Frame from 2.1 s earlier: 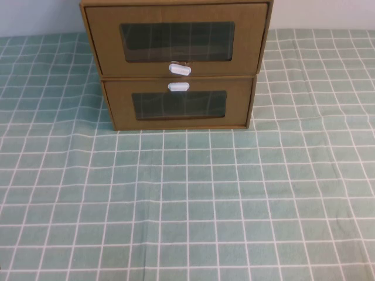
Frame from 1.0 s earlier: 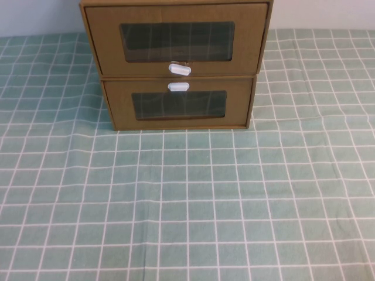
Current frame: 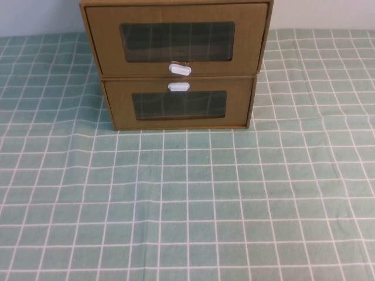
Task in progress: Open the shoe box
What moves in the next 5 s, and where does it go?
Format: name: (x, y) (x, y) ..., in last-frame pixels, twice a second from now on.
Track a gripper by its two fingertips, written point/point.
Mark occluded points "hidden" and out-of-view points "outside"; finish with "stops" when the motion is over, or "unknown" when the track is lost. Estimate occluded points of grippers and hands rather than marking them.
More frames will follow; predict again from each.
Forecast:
brown cardboard shoe box drawer with window: (178, 41) (178, 41) (178, 41) (178, 41) (178, 41) (178, 41) (178, 42) (178, 46) stops
right gripper: outside outside outside outside outside (284, 57)/(271, 129) (220, 64)/(214, 128) (198, 68)/(194, 122) (187, 69)/(182, 114) (185, 73)/(181, 105) (183, 72)/(181, 92)

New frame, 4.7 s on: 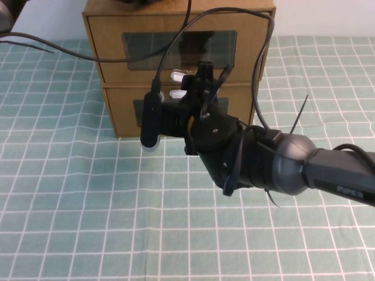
brown cardboard shoe box drawer with window: (179, 49) (178, 49) (178, 47) (177, 52) (178, 73) (178, 84) (174, 86) stops
left gripper: (142, 4)/(149, 1) (138, 4)/(146, 1) (134, 5)/(142, 2) (128, 4)/(136, 2) (125, 4)/(134, 1) (125, 4)/(134, 1) outside outside outside outside (19, 188)/(11, 184)
right gripper: (185, 76)/(181, 102) (182, 70)/(180, 85) (181, 69)/(180, 80) (179, 79)/(178, 88) (182, 125)/(181, 134) (183, 153)/(181, 162) (173, 141)/(148, 203) (217, 44)/(245, 165) outside outside outside

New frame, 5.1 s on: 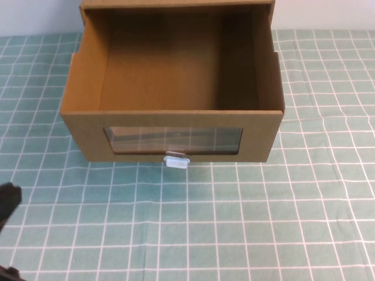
left gripper: (19, 188)/(11, 184) outside outside (10, 259)/(2, 257) stops

